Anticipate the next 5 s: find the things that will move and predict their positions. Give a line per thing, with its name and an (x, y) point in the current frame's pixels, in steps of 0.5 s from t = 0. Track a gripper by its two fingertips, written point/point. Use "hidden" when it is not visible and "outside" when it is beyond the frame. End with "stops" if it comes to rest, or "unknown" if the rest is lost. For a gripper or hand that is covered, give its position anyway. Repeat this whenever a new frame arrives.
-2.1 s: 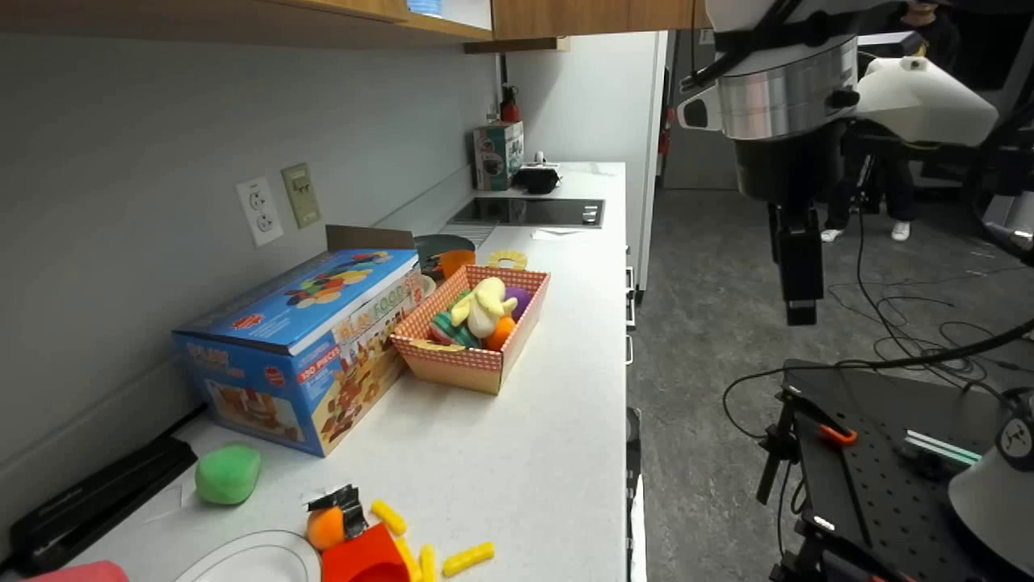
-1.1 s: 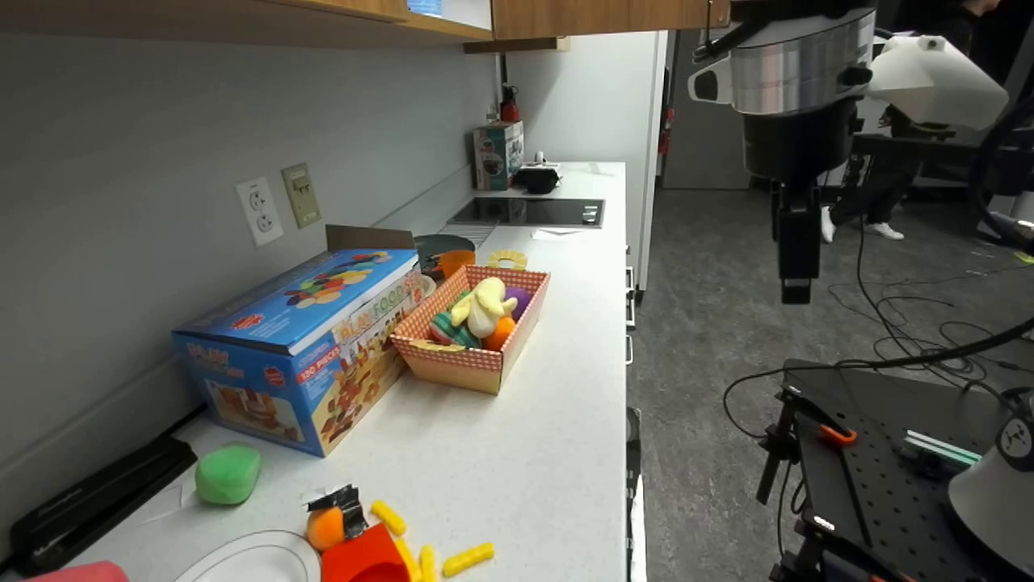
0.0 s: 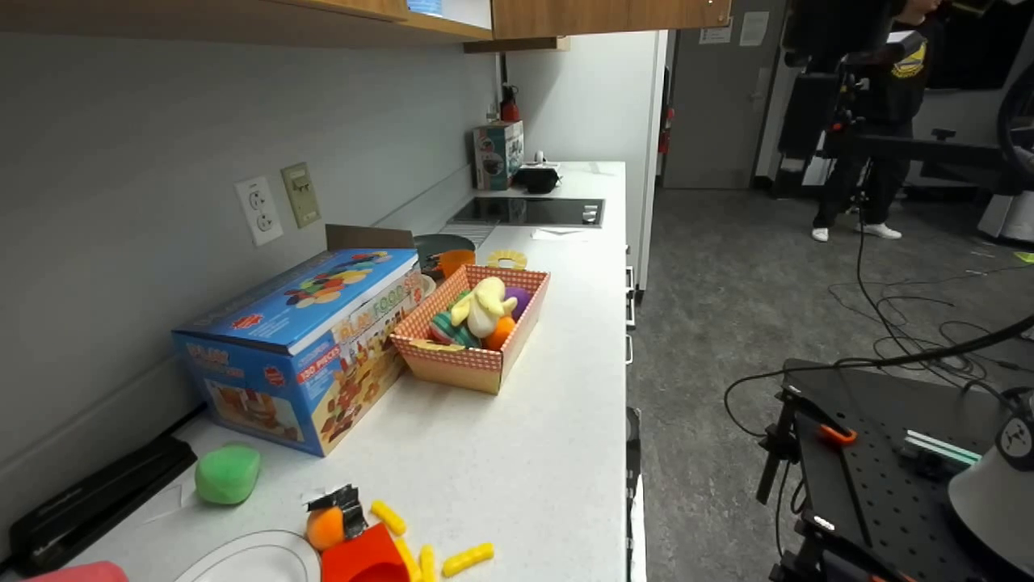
black robot gripper: (788, 183)/(790, 175) (787, 183)/(791, 175) (782, 156)/(799, 144) (772, 69)/(803, 66) (763, 33)/(802, 37) (761, 17)/(803, 21) outside outside outside outside outside

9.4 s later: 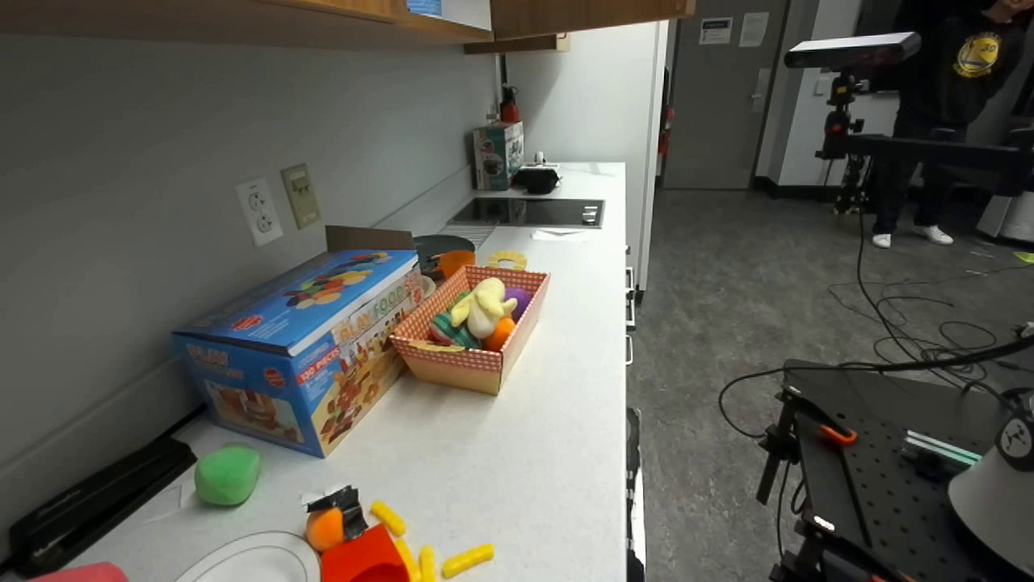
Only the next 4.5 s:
wooden cabinet door: (590, 13) (578, 13) (578, 13) (565, 13) (527, 15) (467, 15) (456, 15) stops

